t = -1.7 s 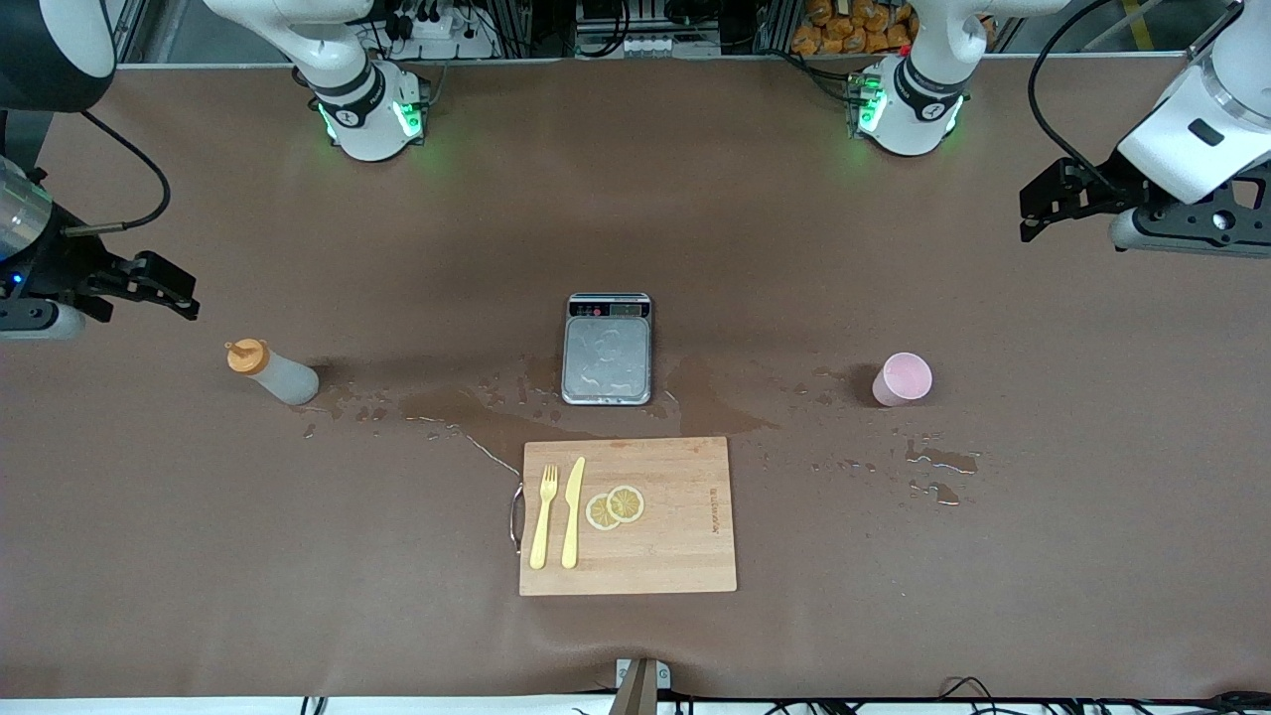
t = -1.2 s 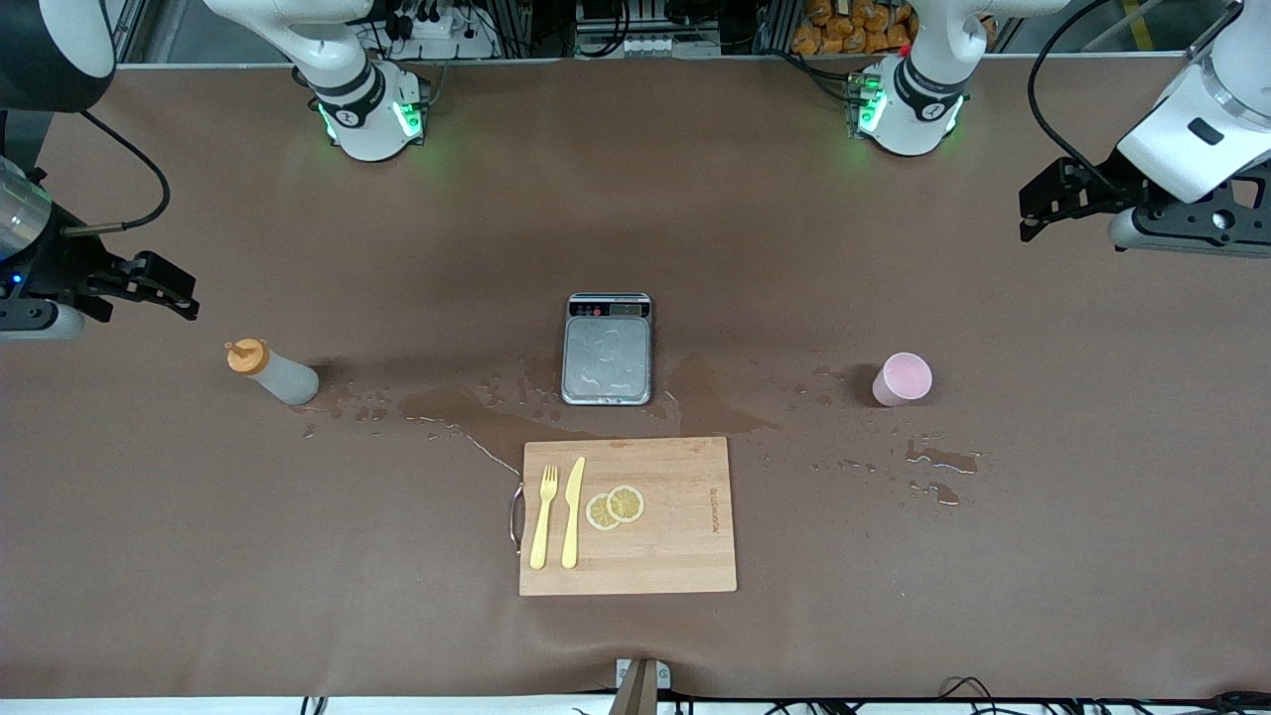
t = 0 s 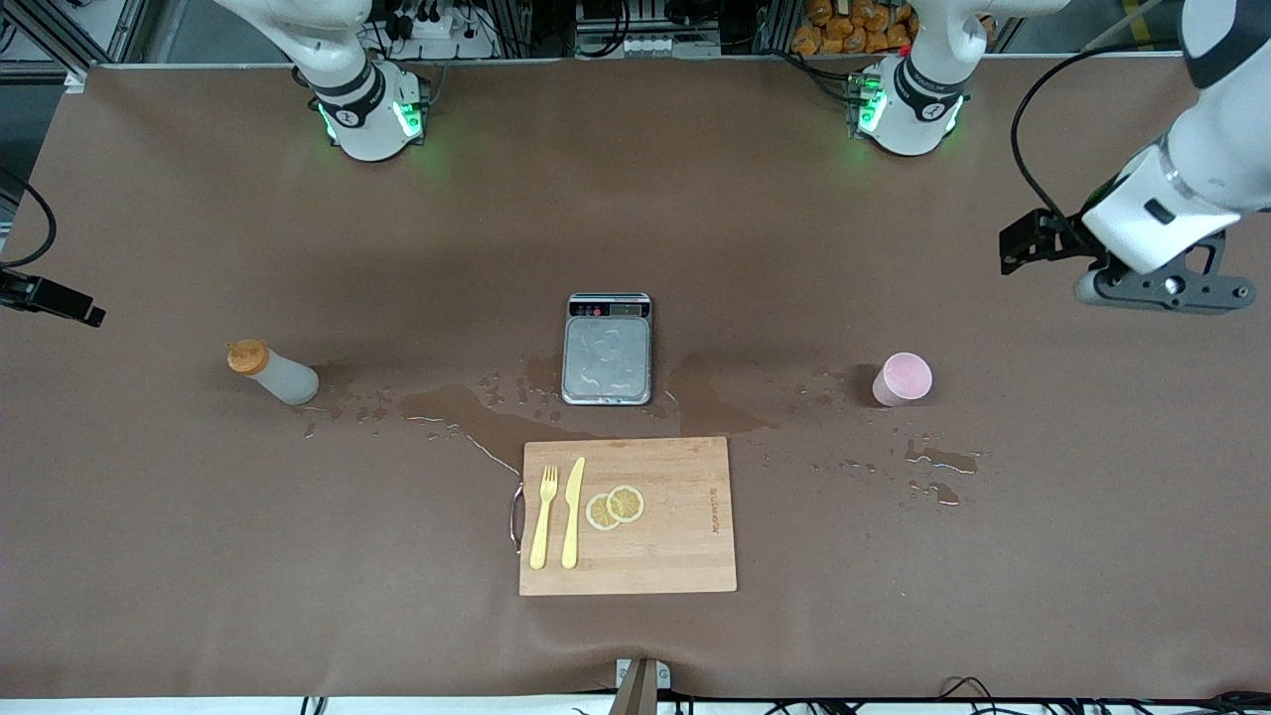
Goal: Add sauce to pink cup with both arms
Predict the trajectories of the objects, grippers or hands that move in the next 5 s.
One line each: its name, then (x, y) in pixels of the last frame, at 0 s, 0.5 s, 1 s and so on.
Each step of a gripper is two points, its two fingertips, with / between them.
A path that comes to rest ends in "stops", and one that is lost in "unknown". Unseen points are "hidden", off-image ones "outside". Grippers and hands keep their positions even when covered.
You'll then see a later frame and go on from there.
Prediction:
robot's left gripper: (1005, 270)/(1085, 276) (1007, 280)/(1086, 286) (1018, 292)/(1095, 296) (998, 305)/(1072, 309) (967, 342)/(1034, 345) (936, 374)/(995, 377) (913, 381)/(968, 384) (903, 377)/(952, 380) (905, 376)/(915, 377) (912, 382)/(914, 382) (914, 389)/(917, 389)
robot's right gripper: (28, 304)/(97, 319) (38, 310)/(93, 337) (90, 310)/(105, 352) (150, 318)/(156, 365) (185, 333)/(178, 383) (218, 352)/(207, 402) (246, 352)/(237, 402) (258, 351)/(251, 401) (276, 351)/(272, 400) (288, 350)/(285, 397) (293, 356)/(291, 385)

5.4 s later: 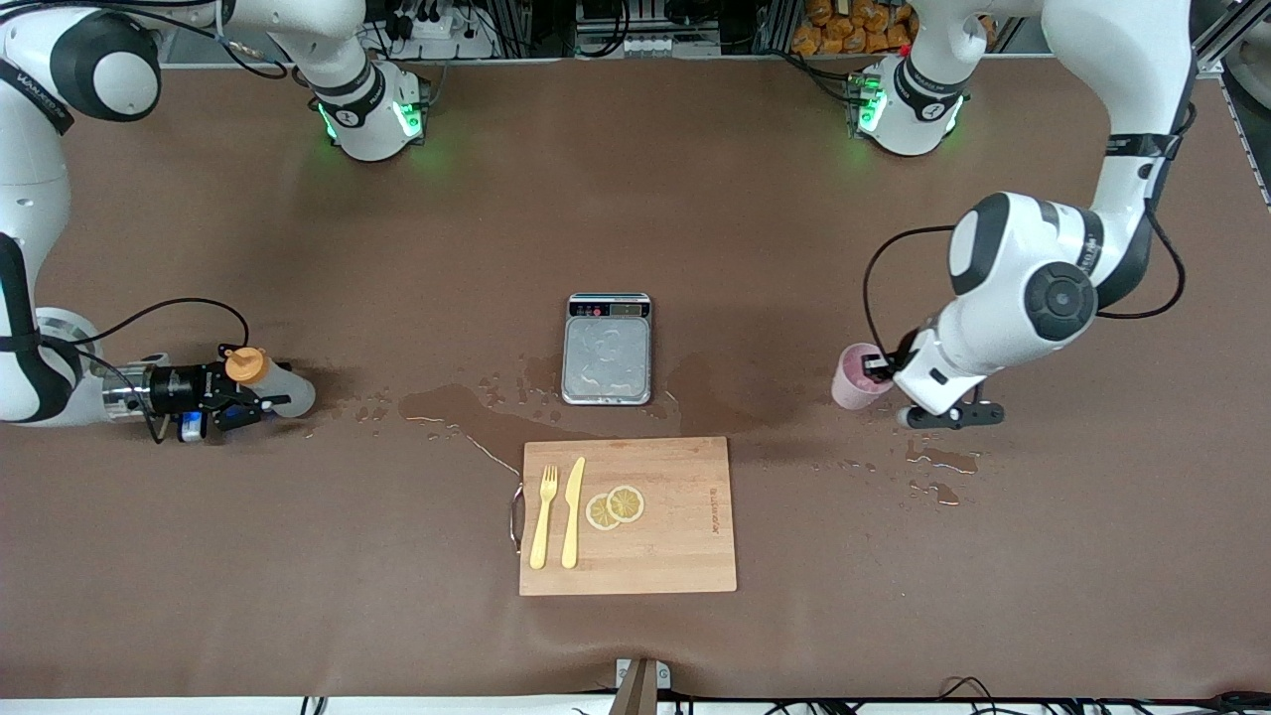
sauce bottle with orange cap: (272, 383) (279, 391) (287, 399) (308, 404) (365, 399) (395, 391) (413, 386) (441, 362) hidden hidden hidden
pink cup: (862, 377) (775, 362) (687, 346) (613, 334) (587, 334) stops
robot's left gripper: (878, 378)/(880, 377) (780, 349)/(783, 349) (672, 328)/(675, 327) (632, 337)/(634, 337) (606, 331)/(608, 330) (603, 335)/(610, 333) (581, 347)/(624, 335) (628, 370)/(685, 354) (781, 395)/(844, 383) (902, 399)/(971, 394) (953, 370)/(1025, 369)
robot's right gripper: (290, 367)/(289, 396) (280, 384)/(283, 415) (290, 395)/(296, 429) (317, 391)/(323, 427) (373, 380)/(377, 414) (395, 372)/(398, 405) (407, 367)/(408, 400) (430, 339)/(429, 369) (451, 302)/(449, 331) stops

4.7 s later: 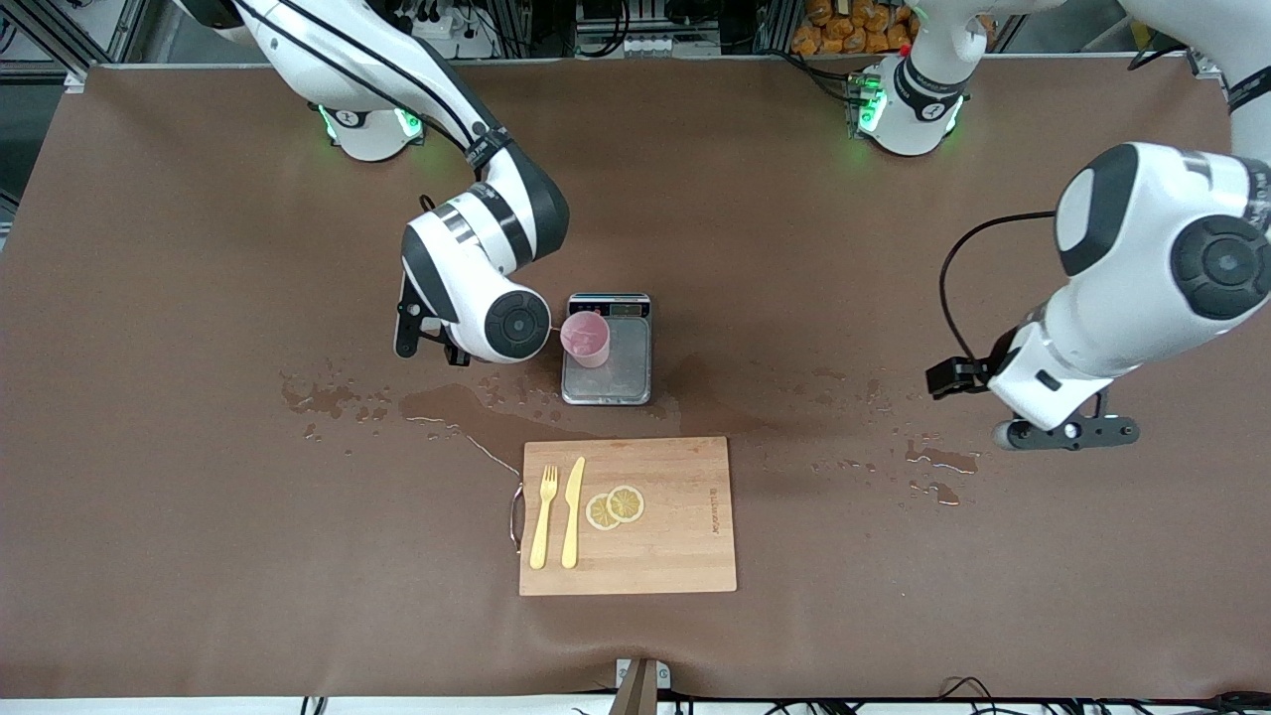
sauce bottle with orange cap: hidden hidden hidden (403, 342) (364, 351) (329, 359) (306, 363) (284, 367) (269, 368) stops
robot's left gripper: (938, 393)/(1008, 390) (949, 347)/(1023, 346) (970, 300)/(1049, 303) (986, 252)/(1068, 259) (1021, 236)/(1105, 242) (1039, 237)/(1122, 240) (1041, 230)/(1125, 233) stops
robot's right gripper: (452, 301)/(449, 325) (453, 302)/(450, 324) (436, 311)/(434, 334) (393, 323)/(395, 346) (365, 332)/(369, 356) (320, 341)/(326, 365) (297, 349)/(304, 372) (276, 354)/(283, 375) (284, 354)/(290, 373) (279, 350)/(284, 371) (284, 346)/(291, 381)

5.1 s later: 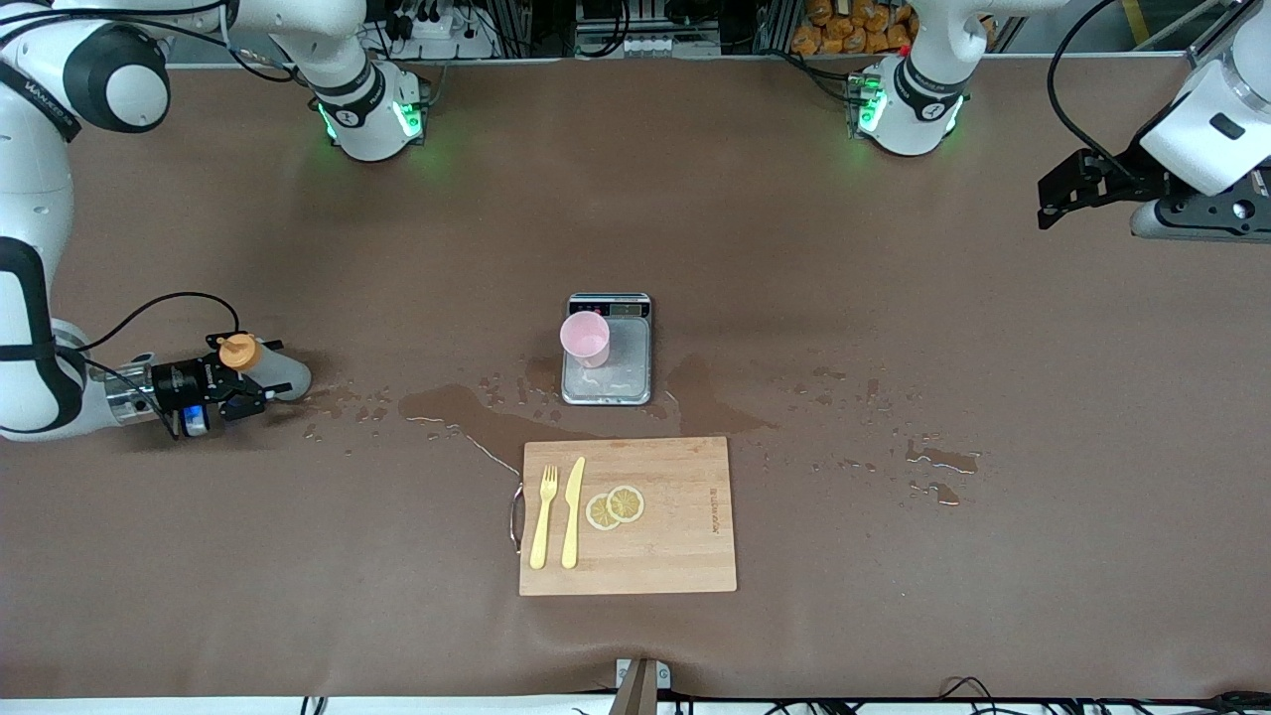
robot's right gripper: (282, 345)/(290, 383) (258, 348)/(267, 397) (199, 353)/(204, 407) (155, 360)/(156, 418) (181, 354)/(196, 411) (257, 340)/(288, 391) (307, 318)/(351, 365) (185, 293)/(251, 319) (187, 290)/(250, 306) (140, 294)/(204, 305) (154, 291)/(217, 305)

